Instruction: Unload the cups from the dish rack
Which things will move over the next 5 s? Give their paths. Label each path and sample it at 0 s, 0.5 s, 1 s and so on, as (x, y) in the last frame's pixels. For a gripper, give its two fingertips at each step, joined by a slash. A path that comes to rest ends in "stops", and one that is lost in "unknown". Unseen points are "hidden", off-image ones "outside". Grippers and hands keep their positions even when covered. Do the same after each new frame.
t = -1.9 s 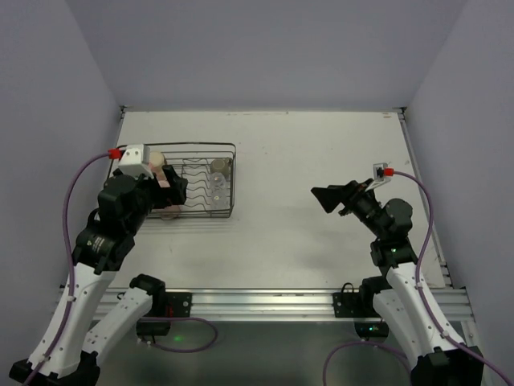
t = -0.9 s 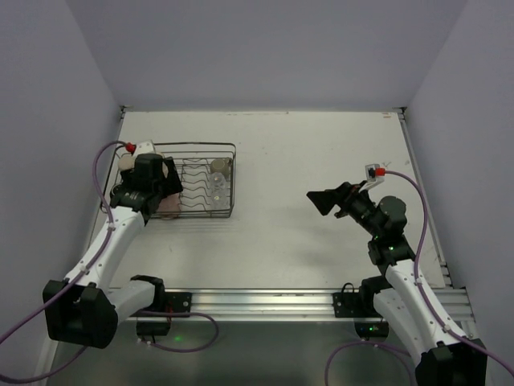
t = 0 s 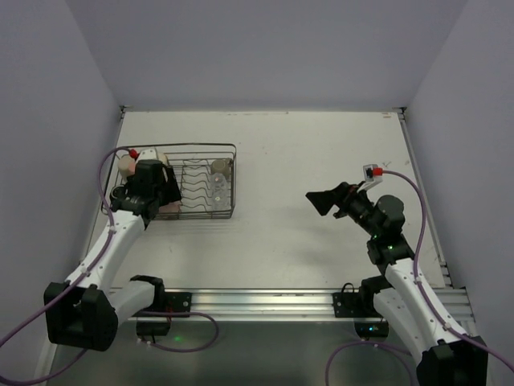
pink mug: (168, 199) (171, 191) (208, 183) (238, 183) (248, 186) (270, 191) (292, 150) (293, 155) stops
robot's left gripper: (152, 197)/(175, 191) (151, 191)/(174, 186) (194, 172)/(210, 173) (231, 179)/(239, 184) (239, 185)/(245, 190) (220, 170)/(237, 179) (192, 182)/(219, 188) (186, 182)/(214, 187) (173, 183)/(203, 184) (132, 179)/(161, 166) (130, 173)/(157, 161)
robot's right gripper: (308, 193)/(323, 192) (305, 192)/(320, 190) (282, 198)/(291, 194) (256, 200)/(260, 196) (249, 191)/(249, 190) (267, 195)/(268, 194) (289, 148)/(291, 148) (284, 157)/(286, 157) (275, 161)/(293, 156) (274, 148)/(299, 140) (270, 154)/(293, 145)

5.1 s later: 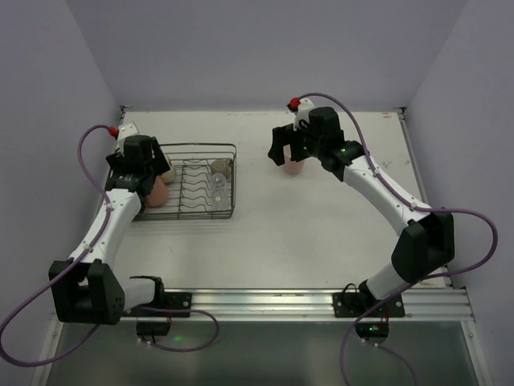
salmon tumbler: (152, 184) (153, 183) (161, 171) (201, 173) (217, 172) (248, 148) (334, 140) (338, 157) (333, 157) stops
robot's left gripper: (131, 174)/(157, 163) (137, 179)/(154, 171) (139, 166)/(158, 159) (183, 166)/(193, 166) (200, 168)/(207, 171) (185, 165)/(206, 175) (198, 191)/(219, 204) (197, 191)/(219, 204) (173, 189)/(201, 193) (169, 183)/(196, 180) (159, 165)/(185, 156)
robot's right gripper: (270, 153)/(293, 145) (268, 155)/(290, 146) (256, 158)/(271, 151) (233, 171)/(239, 165) (225, 176)/(227, 174) (241, 154)/(241, 154) (335, 135)/(337, 135) (326, 158)/(327, 158) (317, 150)/(333, 151) (313, 171)/(325, 172) (310, 171)/(317, 172)

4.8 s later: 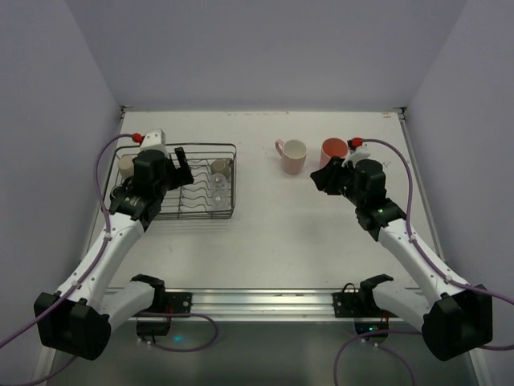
cream metal cup with brown band: hidden hidden (163, 167) (166, 165) (187, 169) (212, 175) (237, 180) (268, 181) (334, 179) (366, 176) (365, 176)
robot's left gripper: (164, 174)/(190, 168) (151, 168)/(176, 158) (148, 172)/(171, 161) (156, 168)/(174, 160) (173, 163)/(188, 158) (230, 181)/(237, 184) (239, 183)/(244, 187) (216, 167)/(233, 175) (188, 186)/(214, 195) (181, 187)/(208, 198) (176, 188)/(204, 195)
robot's right gripper: (312, 174)/(319, 174) (308, 171)/(317, 172) (304, 173)/(314, 173) (300, 175)/(310, 174) (274, 185)/(287, 179) (245, 197)/(250, 194) (244, 193)/(245, 192) (263, 186)/(264, 186) (335, 183)/(335, 183) (361, 175)/(361, 175) (351, 166)/(368, 173)

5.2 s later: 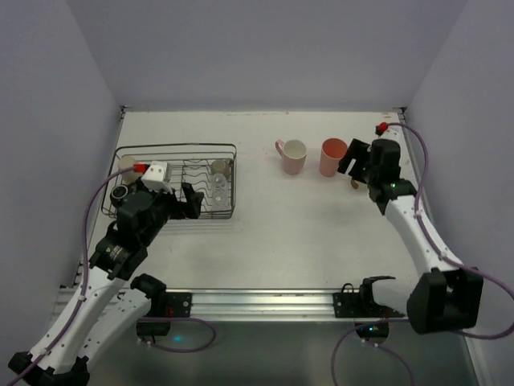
black mug: (126, 200) hidden (126, 200) (127, 200) (132, 197) (147, 186) (181, 181) (220, 181) (234, 183) (251, 188) (274, 186)
robot's left gripper: (175, 189)/(203, 193) (143, 195)/(173, 184) (112, 206)/(138, 190) (113, 203)/(138, 190) (118, 199)/(139, 189) (124, 192)/(146, 181) (160, 182)/(177, 176) (208, 178)/(218, 177) (218, 183)/(225, 183) (196, 162)/(215, 167) (172, 181)/(200, 184)
robot's right gripper: (341, 162)/(361, 169) (294, 189)/(314, 189) (286, 193)/(304, 192) (282, 196)/(300, 194) (282, 196)/(301, 194) (283, 196)/(301, 192) (268, 199)/(282, 193) (238, 196)/(248, 191) (228, 188)/(231, 186) (251, 196)/(252, 195) (268, 192)/(269, 191)

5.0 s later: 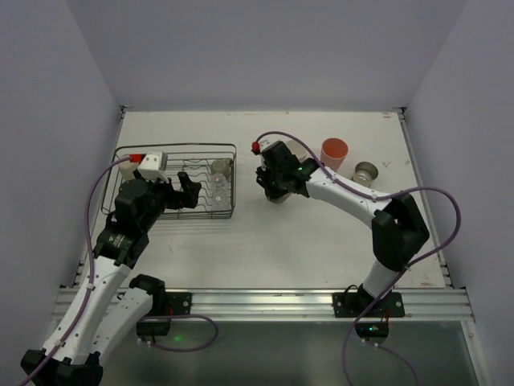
black mug: (275, 186) (262, 174) stops
beige tumbler: (133, 172) (133, 172) (133, 172) (133, 172) (134, 172) (142, 167) (176, 162) (216, 178) (239, 180) (297, 175) (304, 179)
robot's left gripper: (172, 181)/(200, 184) (169, 180)/(197, 183) (163, 182)/(191, 180) (127, 166)/(153, 152) (119, 176)/(142, 162) (129, 170)/(145, 160) (163, 159)/(179, 153) (212, 180)/(219, 179) (216, 183)/(224, 185) (185, 176)/(208, 181) (185, 186)/(208, 191)
robot's right gripper: (267, 193)/(269, 192) (255, 182)/(258, 180) (252, 179)/(266, 171) (257, 191)/(278, 181) (254, 191)/(274, 181) (252, 194)/(271, 184) (248, 187)/(264, 180) (232, 191)/(240, 188) (231, 188)/(231, 188) (288, 177)/(289, 177) (294, 184)/(295, 184)

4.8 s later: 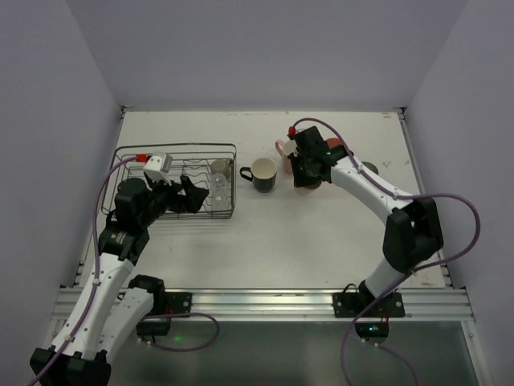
small clear glass: (220, 199) (220, 199) (220, 199) hidden hidden hidden (230, 179) (249, 190) (259, 195) hidden hidden
robot's left gripper: (185, 186)/(208, 191) (189, 189)/(211, 193) (210, 192)/(229, 197) (211, 193)/(226, 195) (214, 196)/(229, 199) (215, 195)/(228, 197) (215, 176)/(228, 177) (239, 188)/(246, 191) (228, 183)/(245, 190) (194, 186)/(222, 190) (200, 189)/(227, 192)
robot's right gripper: (296, 184)/(297, 184) (290, 184)/(296, 183) (288, 178)/(305, 174) (293, 189)/(302, 187) (290, 187)/(299, 184) (287, 187)/(300, 183) (262, 197)/(271, 191) (249, 201)/(255, 194) (255, 198)/(255, 198) (266, 208)/(267, 208) (265, 216)/(267, 215)

